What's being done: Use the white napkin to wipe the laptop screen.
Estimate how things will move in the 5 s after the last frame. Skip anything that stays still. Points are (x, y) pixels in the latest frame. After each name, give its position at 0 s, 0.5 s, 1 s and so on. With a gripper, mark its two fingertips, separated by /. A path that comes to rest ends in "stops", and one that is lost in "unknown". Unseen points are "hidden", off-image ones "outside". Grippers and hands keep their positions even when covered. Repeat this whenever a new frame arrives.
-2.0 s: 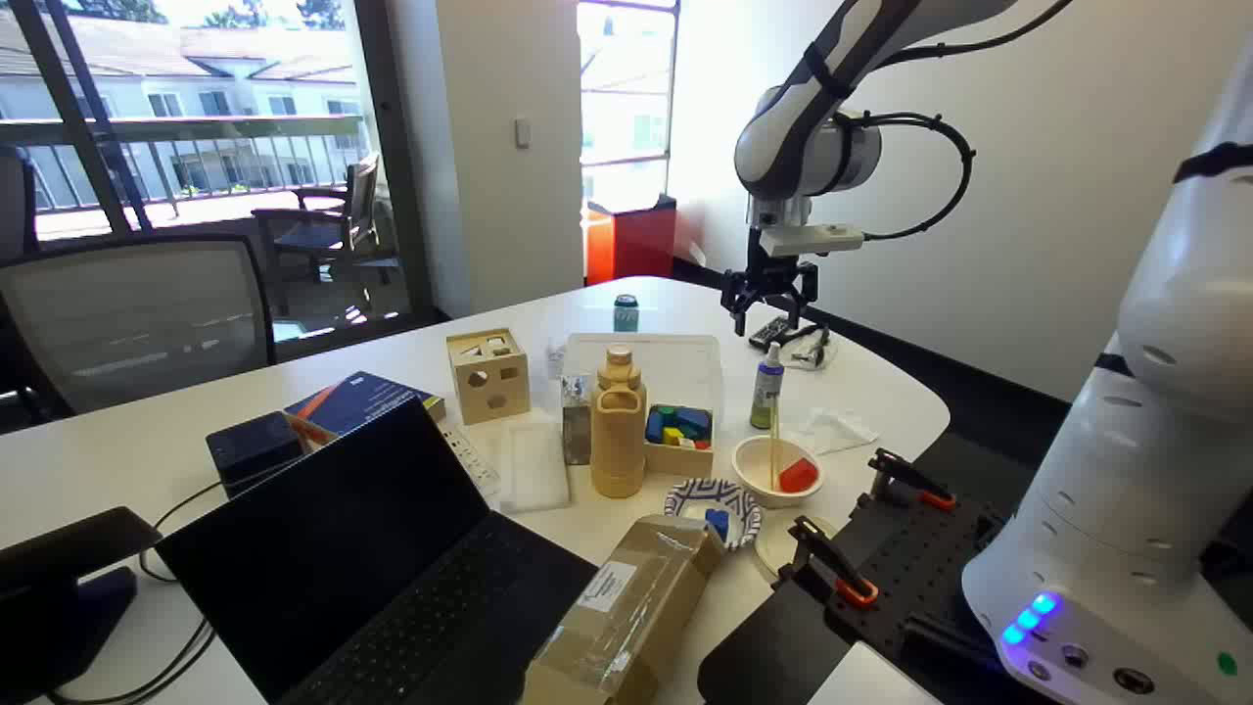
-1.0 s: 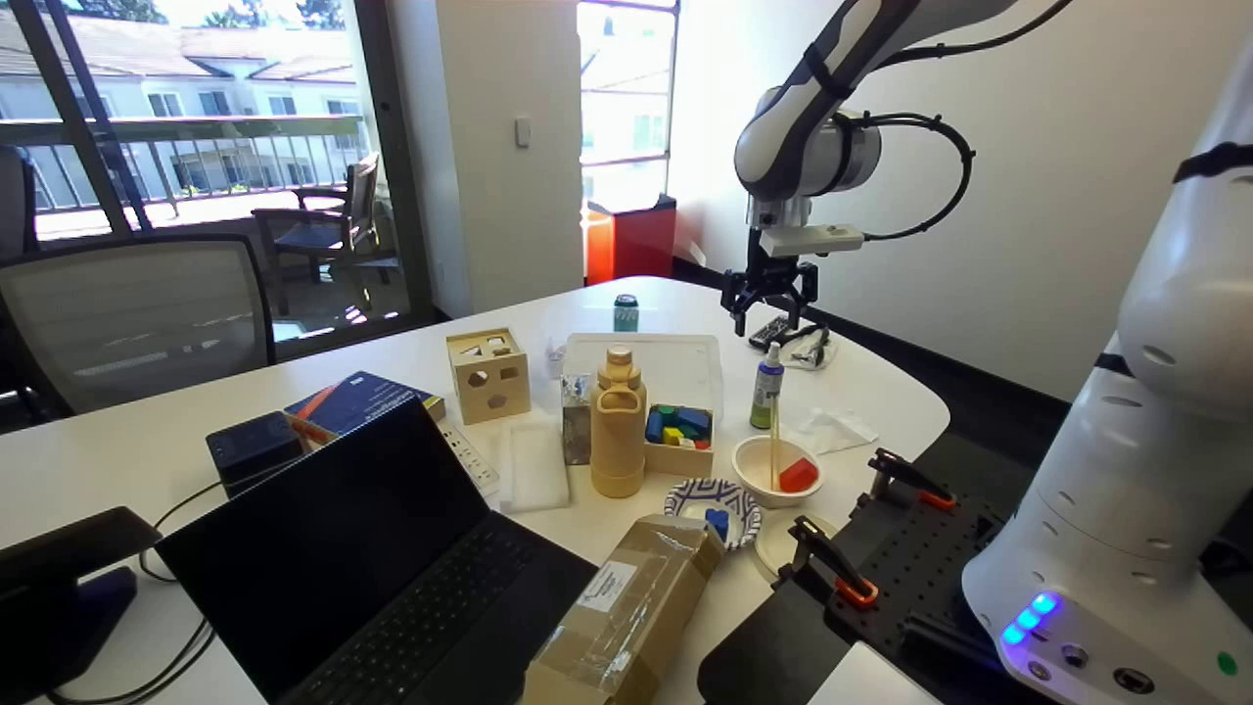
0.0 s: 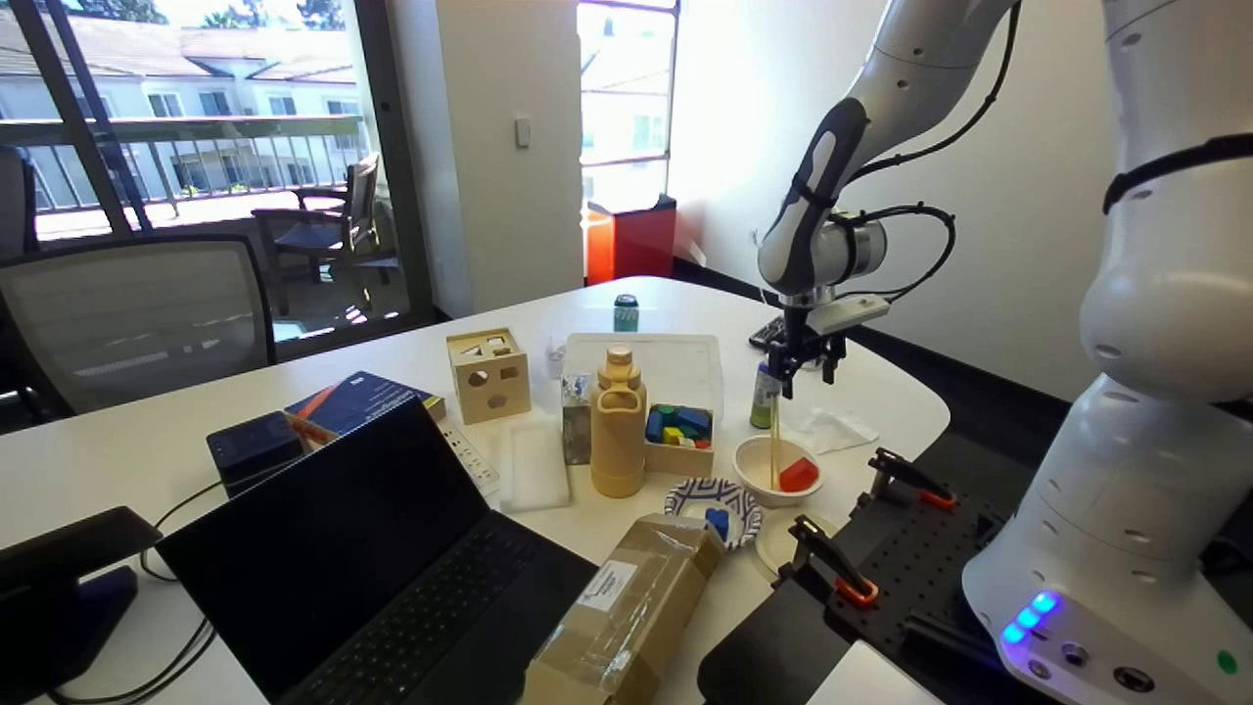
white napkin: (834, 431) (834, 431) (835, 429) (843, 416) (851, 402) (849, 390) (797, 397) (711, 447) (570, 499) (486, 499) (478, 495)
gripper: (826, 382)/(789, 396) (839, 415)/(809, 426) (826, 427)/(801, 436) (819, 428)/(810, 431) (856, 413)/(853, 415) (849, 383)/(845, 385) (795, 385)/(791, 387) (712, 448)/(709, 452) (569, 487)/(565, 492) (497, 497)/(492, 501) (489, 486)/(484, 490)

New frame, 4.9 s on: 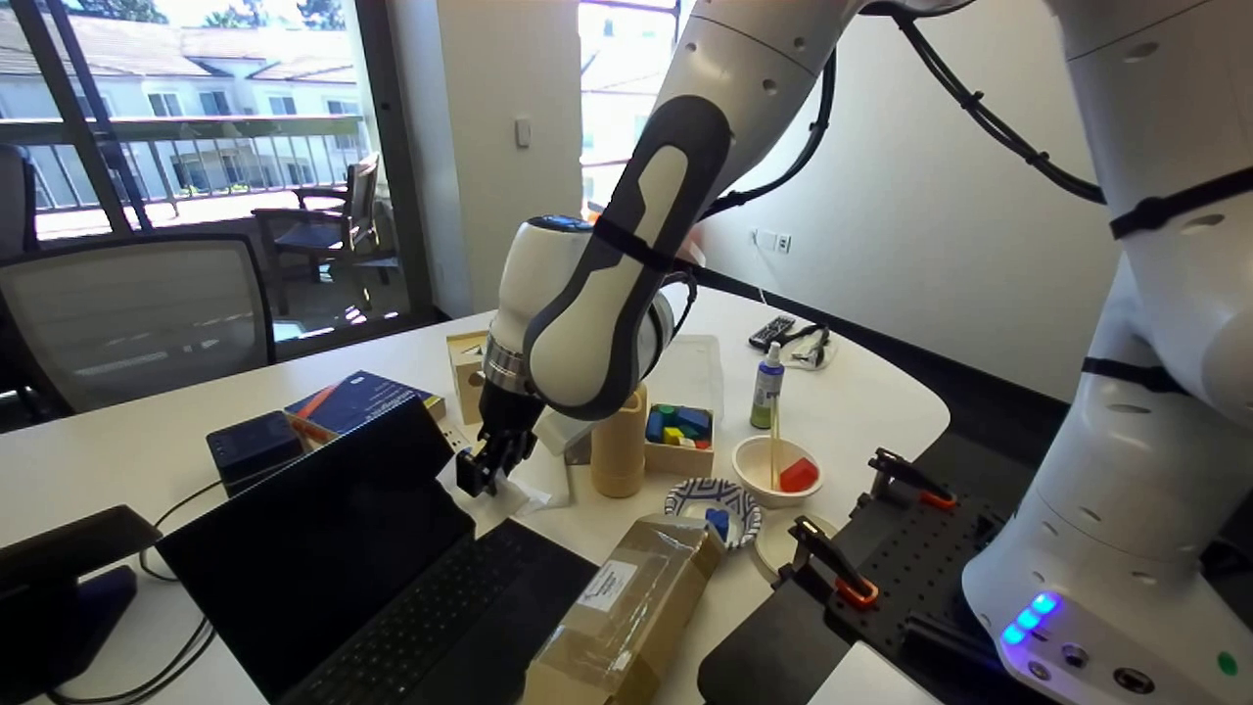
white napkin: (482, 495) (455, 491) (428, 489) (396, 499) (372, 486) (403, 466) (405, 523) (365, 533) (380, 476) (369, 490) (357, 504)
gripper: (491, 488)/(486, 492) (470, 473)/(465, 478) (432, 485)/(427, 490) (399, 497)/(395, 502) (376, 481)/(371, 486) (409, 460)/(405, 464) (408, 517)/(403, 522) (368, 528)/(363, 534) (381, 474)/(377, 479) (410, 447)/(406, 452) (383, 505)/(378, 510)

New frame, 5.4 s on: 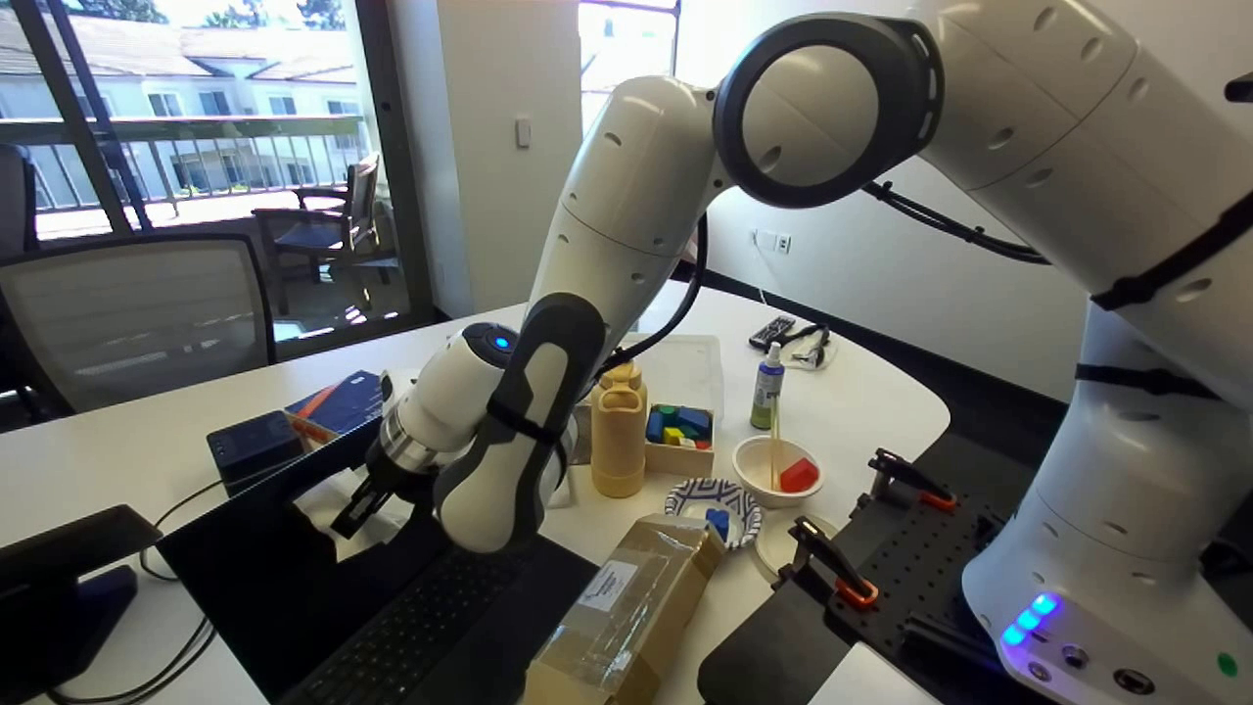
white napkin: (348, 515) (355, 480) (373, 460) (433, 472) (545, 451) (656, 430) (761, 408) (838, 404) (861, 407) (844, 417) (827, 427)
gripper: (355, 509)/(351, 515) (348, 472)/(343, 477) (376, 443)/(371, 448) (428, 475)/(423, 481) (532, 484)/(527, 489) (672, 448)/(667, 450) (758, 392)/(752, 393) (834, 389)/(828, 389) (852, 395)/(846, 395) (820, 394)/(815, 393) (818, 416)/(812, 416)

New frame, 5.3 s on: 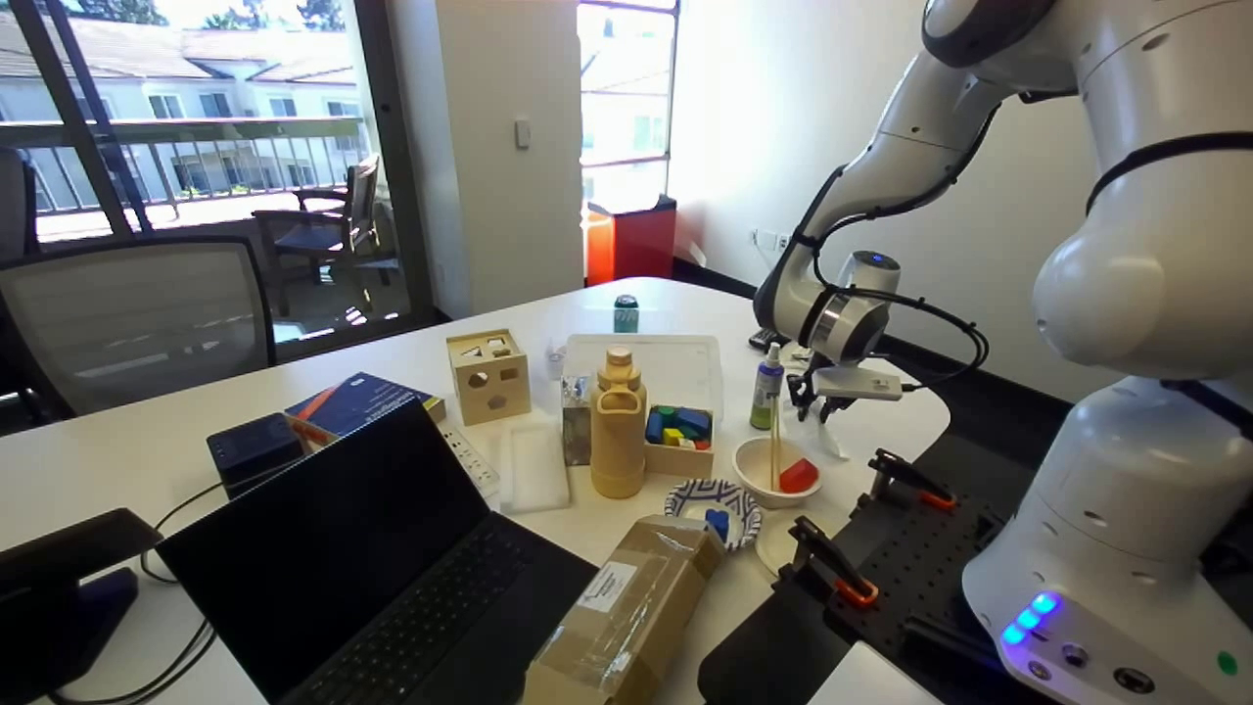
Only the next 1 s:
gripper: (824, 419)/(805, 418) (835, 402)/(793, 402) (819, 383)/(775, 385)

